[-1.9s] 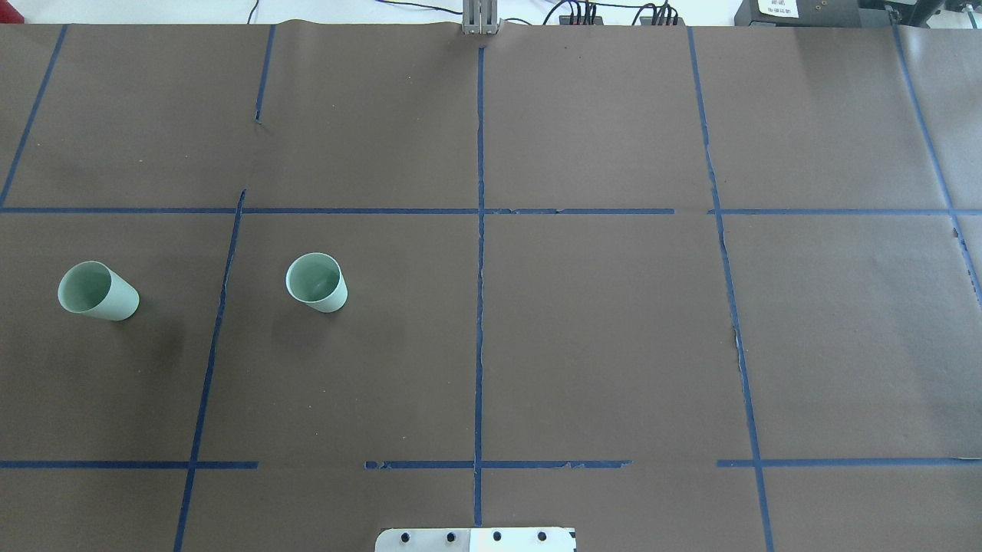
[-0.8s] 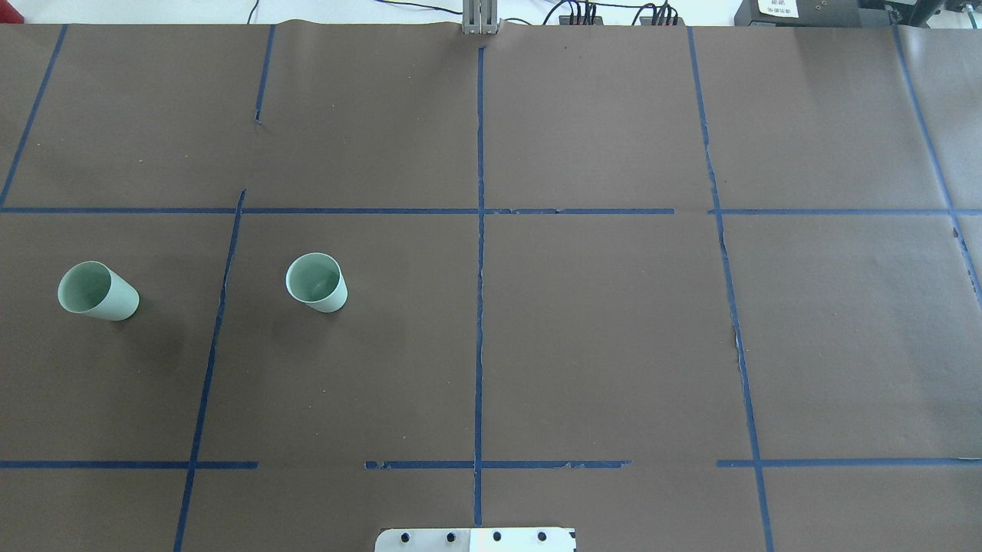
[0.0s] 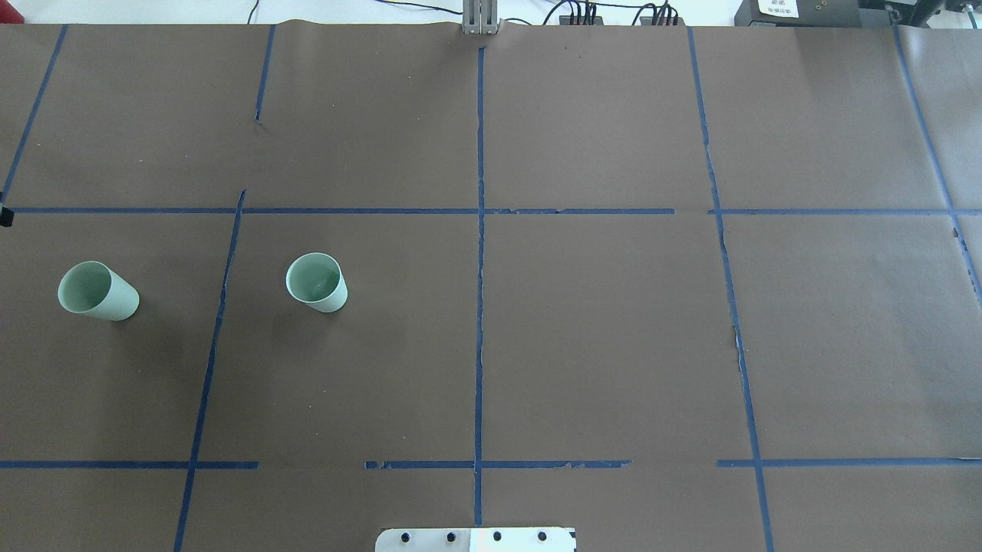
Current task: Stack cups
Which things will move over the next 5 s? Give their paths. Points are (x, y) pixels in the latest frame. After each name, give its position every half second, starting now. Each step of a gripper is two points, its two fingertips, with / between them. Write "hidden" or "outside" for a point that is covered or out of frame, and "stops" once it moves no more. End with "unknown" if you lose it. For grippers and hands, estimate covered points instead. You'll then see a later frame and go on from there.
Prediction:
pale green cup: (98, 290) (98, 290) (98, 290) (103, 289) (104, 287) (109, 215) (223, 230) (271, 249) (290, 256) (306, 268) (315, 276)
robot's left gripper: outside/(38, 248) (19, 290)/(78, 286) (40, 301)/(93, 298) (83, 299)/(87, 299) (72, 279)/(74, 279) (79, 227)/(82, 226) (202, 245)/(204, 244) (261, 268)/(263, 267) (273, 270)/(275, 269) (280, 269)/(282, 268) (262, 270)/(298, 261)

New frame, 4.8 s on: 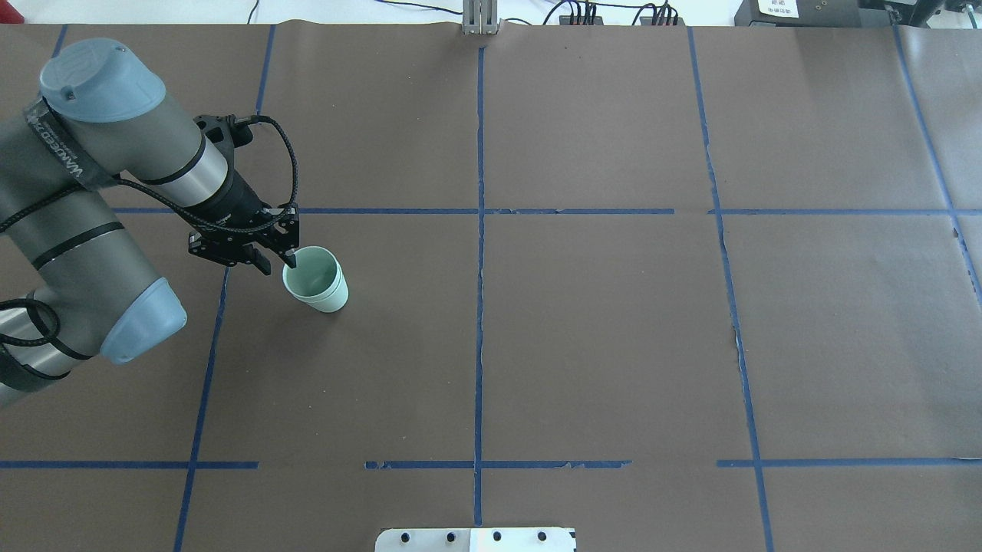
robot's left gripper: (275, 270)/(289, 266) (226, 249)/(288, 231) (112, 175)/(176, 168) outside outside outside outside outside stops

